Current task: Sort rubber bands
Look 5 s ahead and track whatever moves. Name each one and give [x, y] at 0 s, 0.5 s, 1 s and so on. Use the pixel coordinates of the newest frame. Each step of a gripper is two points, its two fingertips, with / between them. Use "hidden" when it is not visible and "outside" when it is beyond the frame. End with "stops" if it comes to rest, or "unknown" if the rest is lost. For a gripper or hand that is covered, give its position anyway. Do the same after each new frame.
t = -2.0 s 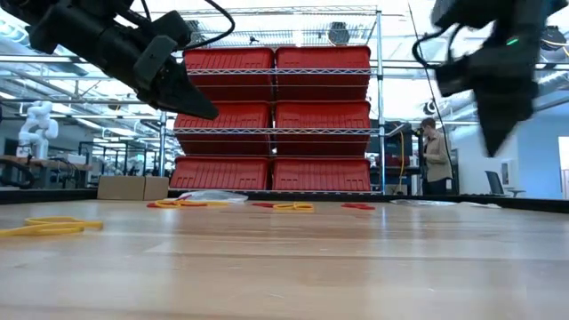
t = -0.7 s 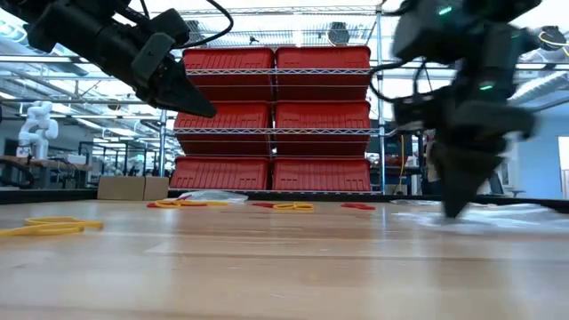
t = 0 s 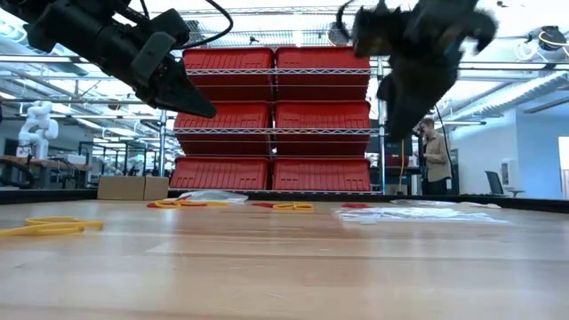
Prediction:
clear zip bag: [418, 215] [418, 215] [418, 215] [418, 215] [418, 215] [408, 208] [368, 175] [321, 143] [294, 129] [295, 129] [300, 128]
robot's left gripper: [213, 114]/[215, 112] [213, 114]/[215, 112] [213, 114]/[215, 112] [213, 114]/[215, 112] [213, 114]/[215, 112] [212, 115]/[214, 113] [226, 86]/[226, 82] [229, 52]/[222, 43] [250, 59]/[244, 48] [251, 63]/[249, 59] [252, 60]/[252, 59]
robot's right gripper: [396, 140]/[396, 140] [439, 167]/[438, 167] [487, 226]/[486, 225] [402, 210]/[396, 204] [397, 209]/[390, 203] [397, 235]/[393, 230] [352, 143]/[352, 143] [304, 81]/[304, 81] [282, 62]/[282, 62] stops

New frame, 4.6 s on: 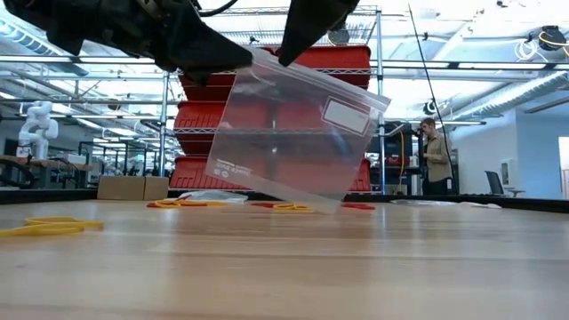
clear zip bag: [296, 129] [301, 128] [301, 130] [301, 131] [291, 127] [284, 124] [284, 124] [284, 124] [284, 123] [283, 124] [278, 124]
robot's left gripper: [251, 62]/[249, 60] [252, 60]/[252, 60] [252, 61]/[252, 61] [252, 61]/[252, 61] [251, 58]/[251, 58] [245, 47]/[245, 47] stops
robot's right gripper: [284, 63]/[284, 63] [282, 58]/[283, 59] [269, 48]/[275, 57] [265, 59]/[266, 61] [293, 75]/[293, 76] [338, 85]/[339, 86] [362, 90]/[362, 90] [374, 91]/[374, 92] [380, 77]/[378, 80] [313, 58]/[313, 58] [292, 72]/[292, 72]

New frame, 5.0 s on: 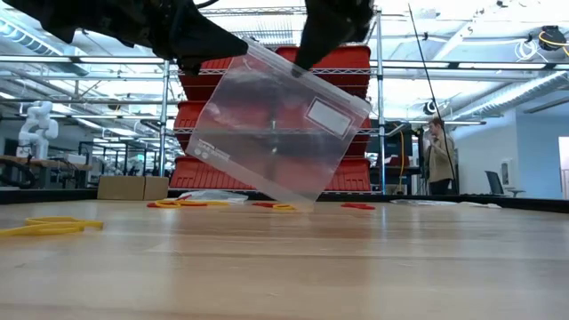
clear zip bag: [278, 124] [276, 124] [270, 126] [270, 131] [252, 119] [254, 123] [237, 115] [222, 112] [243, 108] [260, 117] [285, 129]
robot's left gripper: [245, 49]/[245, 49] [245, 51]/[245, 51] [244, 53]/[244, 53] [246, 63]/[246, 63] [252, 60]/[252, 60] [254, 52]/[254, 52] [254, 44]/[254, 44] stops
robot's right gripper: [292, 72]/[292, 72] [267, 89]/[267, 89] [277, 106]/[277, 106] [265, 116]/[265, 116] [252, 103]/[259, 108] [239, 84]/[240, 84] [228, 103]/[229, 103] [219, 101]/[239, 114] [241, 62]/[259, 85] [275, 11]/[285, 40] [288, 27]/[298, 53]

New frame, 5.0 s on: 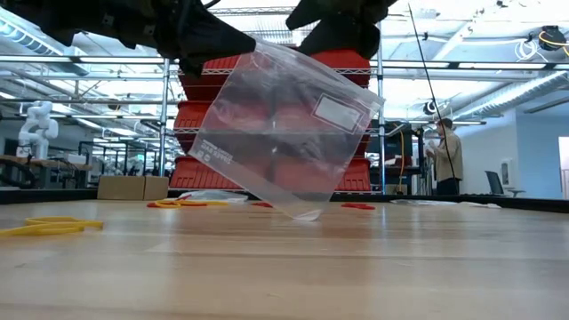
clear zip bag: [285, 129] [285, 129] [274, 123] [269, 123] [269, 123] [269, 123] [268, 124] [268, 125] [267, 125] [265, 125] [252, 124]
red rubber band: [358, 206] [358, 206] [358, 206] [358, 206] [356, 200] [359, 172] [352, 119] [321, 71] [293, 85] [289, 94] [296, 108]
robot's left gripper: [253, 46]/[253, 46] [252, 49]/[252, 49] [241, 42]/[241, 42] [238, 49]/[238, 49] stops
robot's right gripper: [288, 27]/[298, 53] [337, 64]/[351, 75] [356, 170]/[365, 168] [350, 208]/[358, 205] [349, 215]/[350, 215] [358, 186]/[358, 186] [348, 94]/[348, 94] [305, 31]/[305, 31] [275, 74]/[275, 74] [273, 77]/[274, 77] [273, 102]/[280, 110]

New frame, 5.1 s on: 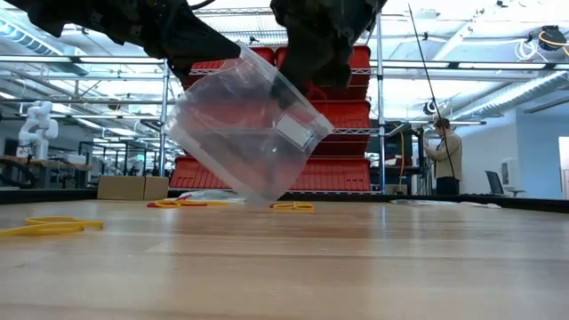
clear zip bag: [249, 124] [258, 125] [263, 125] [263, 125] [265, 125] [256, 127] [244, 130] [232, 132] [221, 127] [209, 122] [204, 120]
red rubber band: [298, 111] [312, 99] [318, 48] [313, 52] [286, 78] [268, 102] [252, 125] [236, 148] [222, 148] [208, 149] [201, 150]
robot's left gripper: [237, 52]/[237, 52] [237, 54]/[237, 54] [237, 54]/[237, 54] [237, 53]/[237, 53] [238, 52]/[238, 52] [239, 49]/[239, 49] [239, 51]/[239, 51] [222, 62]/[222, 62] [194, 43]/[194, 43] [190, 47]/[190, 47] [190, 48]/[190, 48]
robot's right gripper: [272, 94]/[280, 104] [294, 86]/[294, 86] [303, 30]/[303, 30] [299, 40]/[299, 40] [274, 57]/[274, 57] [251, 66]/[252, 66] [249, 50]/[253, 66] [319, 25]/[323, 36] [319, 152]/[328, 155] [302, 197]/[311, 198] [301, 204]/[303, 204]

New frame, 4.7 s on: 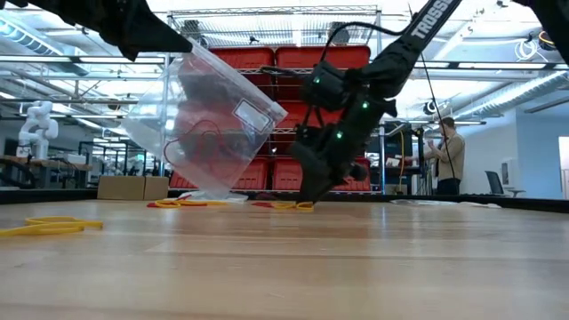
red rubber band: [271, 202] [278, 201] [296, 201] [324, 204] [326, 206] [326, 206] [324, 202] [317, 184] [311, 141] [305, 97] [291, 58]
yellow rubber band: [293, 206] [303, 197] [327, 192] [359, 190] [361, 207] stops
robot's right gripper: [298, 204]/[306, 205] [304, 190]/[304, 190] [326, 155]/[326, 155] [359, 167]/[361, 166] [317, 163]/[325, 163] [314, 212]/[325, 209] [321, 221]/[322, 221] [302, 169]/[302, 169] [304, 115]/[304, 115] [307, 57]/[307, 57] [293, 10]/[293, 10]

